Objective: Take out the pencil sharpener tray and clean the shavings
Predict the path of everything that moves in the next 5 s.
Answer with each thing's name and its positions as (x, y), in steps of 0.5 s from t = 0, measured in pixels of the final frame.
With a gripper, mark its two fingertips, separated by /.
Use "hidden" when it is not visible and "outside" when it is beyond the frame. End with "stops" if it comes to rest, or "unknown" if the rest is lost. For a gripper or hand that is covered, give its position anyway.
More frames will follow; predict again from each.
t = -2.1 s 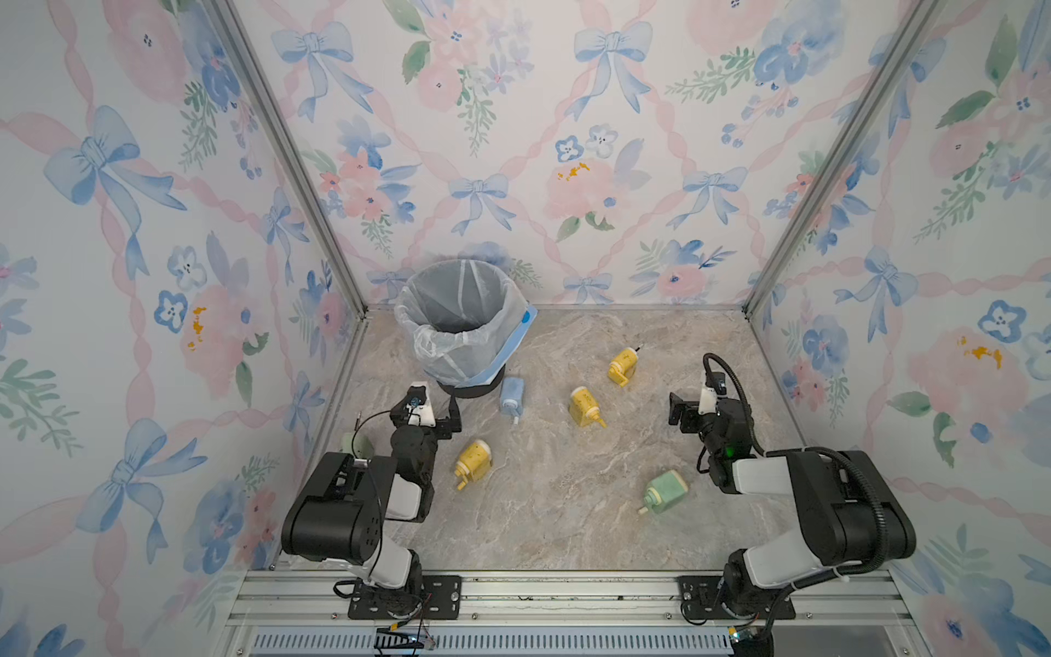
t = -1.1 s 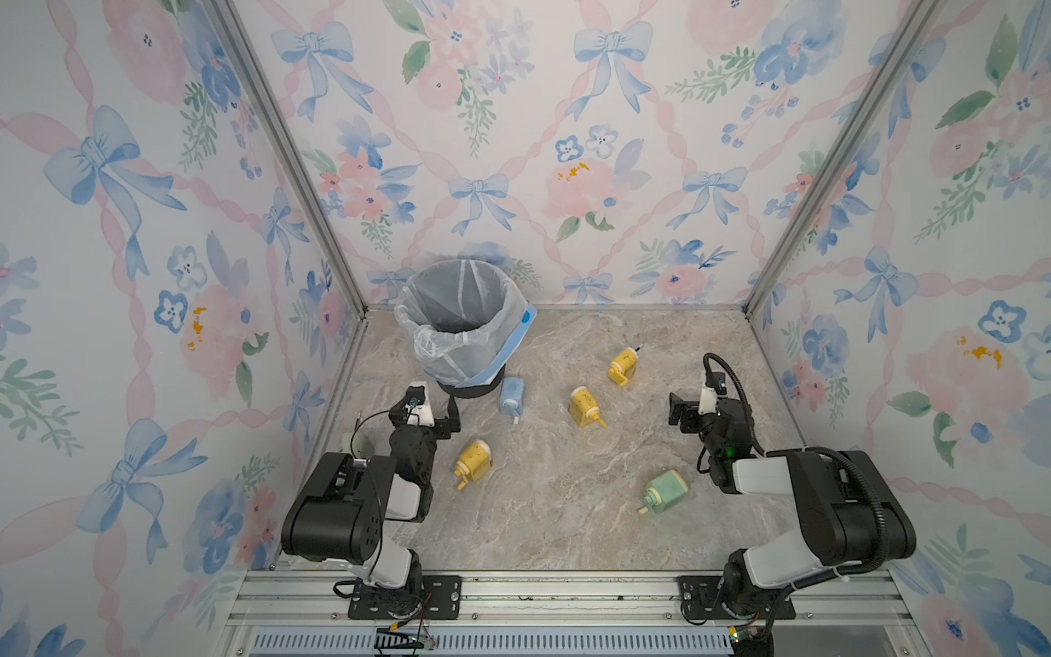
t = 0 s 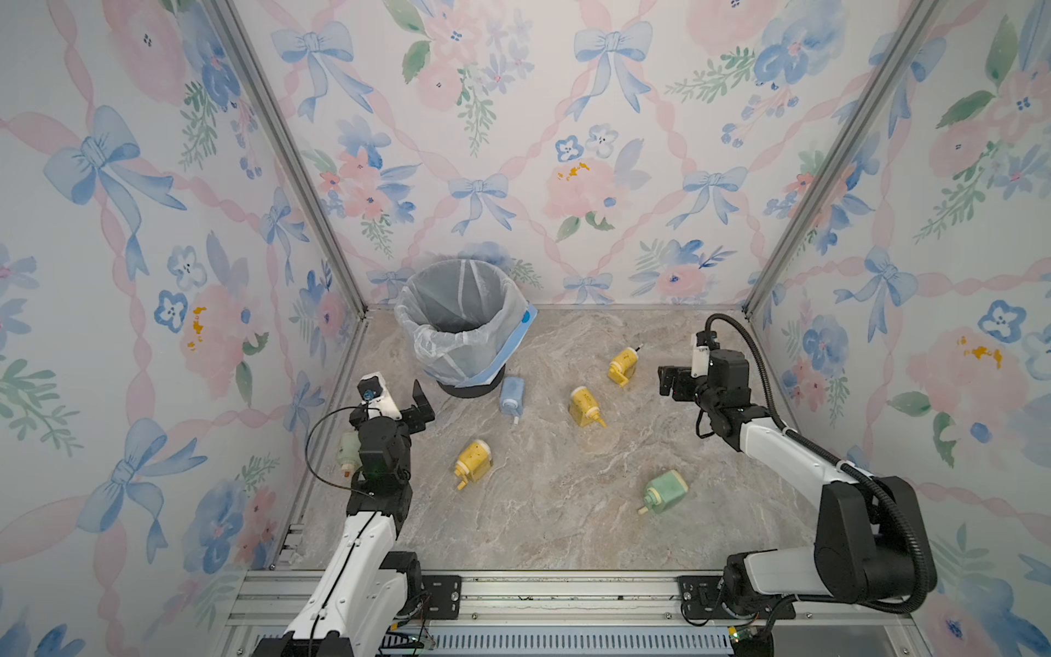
pale green pencil sharpener: (355, 455) hidden hidden (358, 455) (358, 455) (358, 455) (363, 455) (377, 454) (390, 453) stops
robot's left gripper: (372, 396)/(416, 383) (327, 432)/(371, 408) (328, 412)/(374, 398) (341, 388)/(375, 379) (330, 422)/(372, 408) (336, 439)/(373, 423) (340, 447)/(374, 430) (367, 437)/(397, 425) (364, 435)/(404, 421) (372, 429)/(412, 424) (380, 435)/(414, 433)
robot's right gripper: (659, 369)/(698, 370) (633, 369)/(667, 368) (630, 366)/(662, 365) (625, 364)/(656, 364) (618, 365)/(645, 368) stops

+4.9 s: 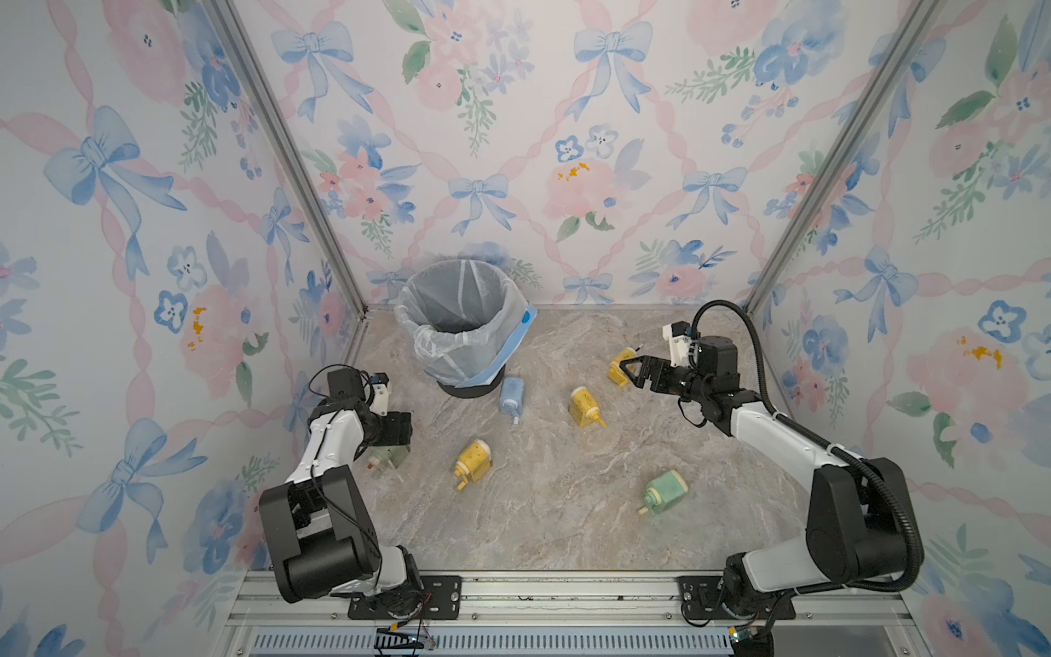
pale green pencil sharpener: (391, 453) (392, 453) (404, 449) (420, 439) (422, 430) (423, 430) (425, 430) (426, 428) (424, 425) (428, 411) (443, 404)
robot's left gripper: (376, 434)/(412, 432) (387, 437)/(417, 437) (396, 433)/(419, 434) (419, 420)/(441, 421) (411, 414)/(450, 415) (408, 430)/(446, 423) (412, 428)/(446, 421) (423, 429)/(453, 424) (420, 432)/(443, 428) (423, 420)/(446, 417) (421, 423)/(445, 418)
robot's right gripper: (622, 364)/(647, 369) (621, 365)/(646, 370) (621, 364)/(646, 370) (619, 365)/(644, 371) (610, 372)/(635, 376) (601, 378)/(627, 380) (601, 379)/(628, 380) (605, 373)/(634, 374) (613, 362)/(643, 363) (618, 354)/(643, 363) (592, 359)/(613, 366)

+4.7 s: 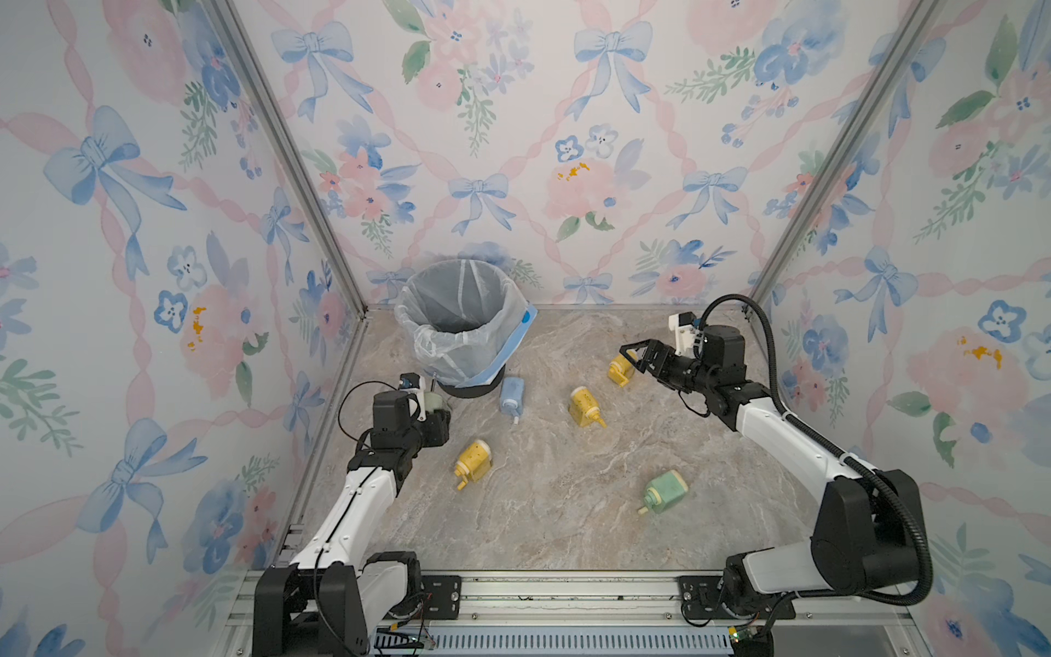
pale green pencil sharpener: (430, 406) (452, 403) (474, 401) (504, 414) (537, 430) (545, 437) stops
robot's left gripper: (425, 418)/(448, 416) (419, 421)/(443, 416) (462, 410)/(485, 414) (515, 400)/(531, 412) (548, 433)/(553, 452) (556, 444)/(556, 464) stops
robot's right gripper: (620, 349)/(641, 362) (583, 370)/(607, 374) (577, 387)/(599, 379) (573, 400)/(592, 388) (576, 441)/(591, 420) (575, 456)/(584, 432) (564, 460)/(570, 439) (564, 460)/(569, 440) (562, 460)/(567, 442) (572, 454)/(576, 436) (564, 461)/(571, 437)

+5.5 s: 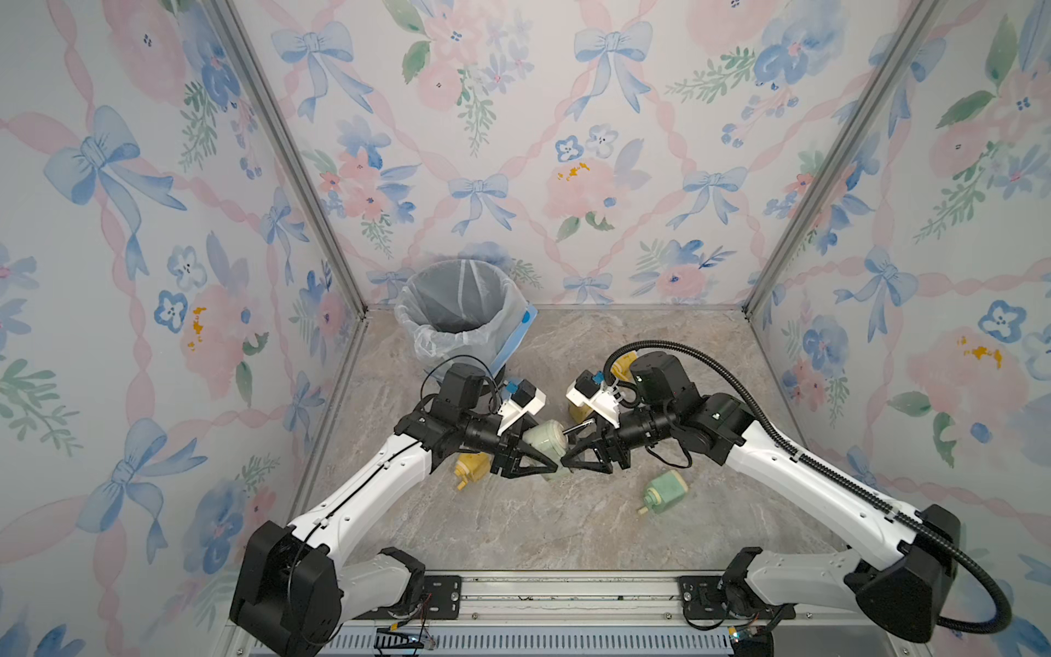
pale green pencil sharpener: (545, 442) (535, 434) (500, 391) (460, 376) (426, 387) (399, 411) (388, 432) hidden hidden hidden hidden
translucent gray shavings tray: (555, 457) (571, 448) (571, 432) (548, 383) (499, 317) (462, 277) (453, 268) (444, 273) (453, 278) (463, 280) (467, 278)
robot's left gripper: (557, 447)/(555, 468) (548, 437)/(547, 459) (520, 398)/(529, 418) (459, 373)/(482, 382) (420, 388)/(445, 387) (391, 426)/(414, 415) (385, 441)/(406, 426) (388, 452)/(408, 437) (390, 457)/(411, 442) (390, 450)/(412, 437) (383, 449)/(411, 432)
robot's right gripper: (564, 460)/(568, 441) (579, 444)/(584, 425) (583, 437)/(588, 419) (556, 383)/(558, 369) (504, 307)/(506, 305) (460, 263)/(463, 279) (459, 251)/(457, 278) (452, 260)/(444, 286) (454, 261)/(444, 285) (473, 265)/(464, 289) (473, 264)/(464, 289)

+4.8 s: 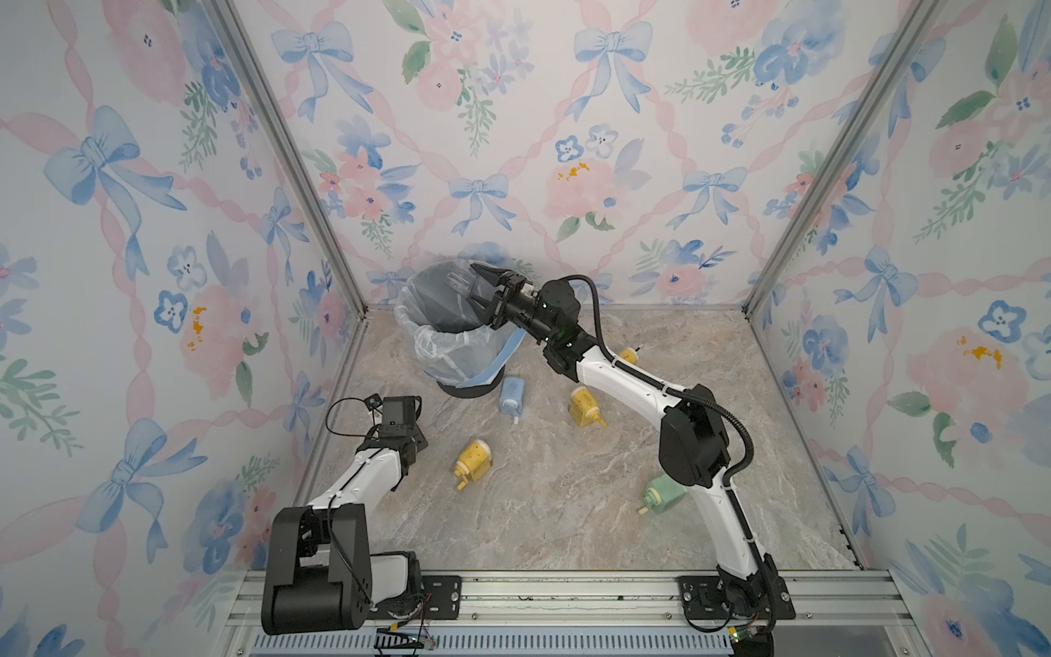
translucent gray shavings tray: (465, 278) (470, 279) (473, 280) (475, 283) (478, 298) (494, 318) (547, 374) (564, 425) (566, 461) (550, 491) (547, 499)
robot's left gripper: (386, 449)/(409, 436) (382, 450)/(412, 431) (375, 452)/(404, 433) (372, 445)/(409, 421) (366, 433)/(403, 408) (373, 423)/(411, 401) (388, 412)/(425, 393) (407, 409)/(443, 394) stops
robot's right gripper: (472, 265)/(464, 289) (478, 268)/(469, 292) (481, 269)/(474, 293) (481, 270)/(476, 294) (479, 287)/(482, 308) (491, 300)/(503, 314) (545, 372)/(564, 369) (556, 441)/(577, 428) (558, 474)/(581, 459) (543, 494)/(565, 479) (538, 504)/(559, 489)

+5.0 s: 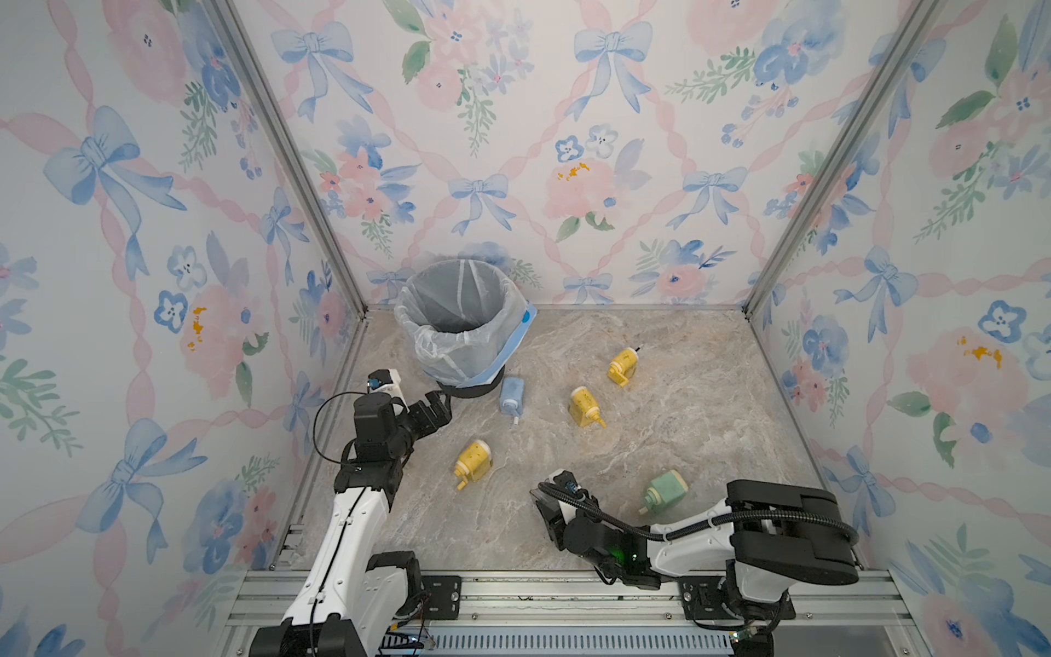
yellow pencil sharpener: (473, 462) (473, 462) (473, 462) (473, 462) (473, 462) (473, 462) (478, 463) (486, 465) (490, 466) (494, 465) (499, 465)
robot's left gripper: (414, 409)/(448, 394) (416, 409)/(449, 394) (440, 407)/(475, 400) (447, 419)/(481, 412) (451, 452)/(491, 443) (452, 457)/(493, 452) (462, 466)/(502, 462) (473, 470)/(507, 469) (475, 460)/(504, 463) (483, 452)/(507, 456) (498, 452)/(520, 461)
robot's right gripper: (538, 504)/(559, 489) (534, 509)/(564, 490) (531, 501)/(566, 476) (555, 457)/(588, 437) (577, 434)/(609, 419) (581, 432)/(611, 419) (586, 426)/(615, 413) stops

